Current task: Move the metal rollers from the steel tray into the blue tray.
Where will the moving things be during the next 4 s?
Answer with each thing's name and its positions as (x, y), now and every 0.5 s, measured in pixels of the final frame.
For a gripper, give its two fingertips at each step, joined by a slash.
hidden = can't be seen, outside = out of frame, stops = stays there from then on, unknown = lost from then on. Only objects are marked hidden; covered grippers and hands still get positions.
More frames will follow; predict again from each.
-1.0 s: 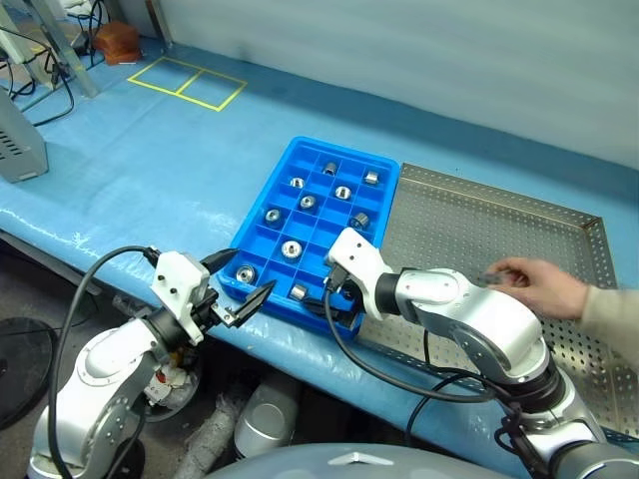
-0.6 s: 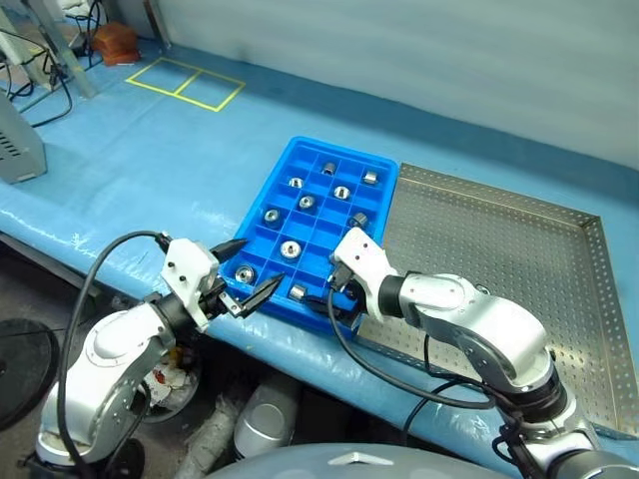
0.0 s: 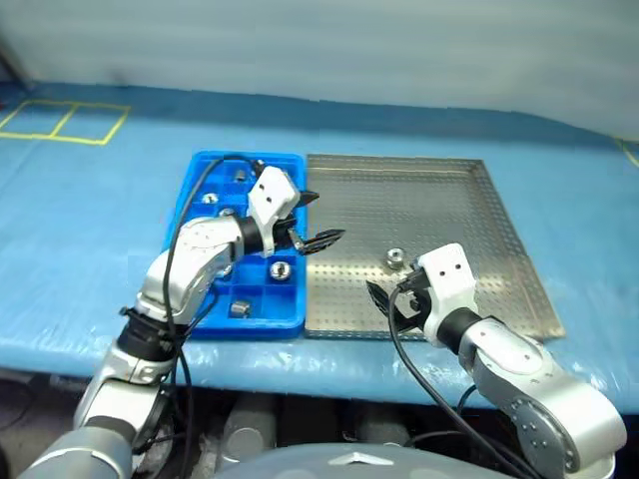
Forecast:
metal roller: (395, 258) (361, 250) (365, 245) (362, 225) (288, 191) (255, 215) (252, 225) (250, 236) (249, 242)
left gripper: (319, 196)/(345, 232) (366, 209)/(390, 239) (365, 236)/(385, 256) (357, 218)/(374, 231) (279, 186)/(305, 194) (246, 210)/(271, 219) (251, 215)/(279, 230) (256, 220)/(287, 242) (263, 232)/(296, 256)
right gripper: (366, 280)/(413, 264) (401, 292)/(456, 287) (403, 292)/(458, 287) (390, 286)/(444, 277) (336, 263)/(382, 245) (321, 269)/(362, 246) (339, 268)/(383, 248) (358, 267)/(403, 250) (374, 269)/(421, 256)

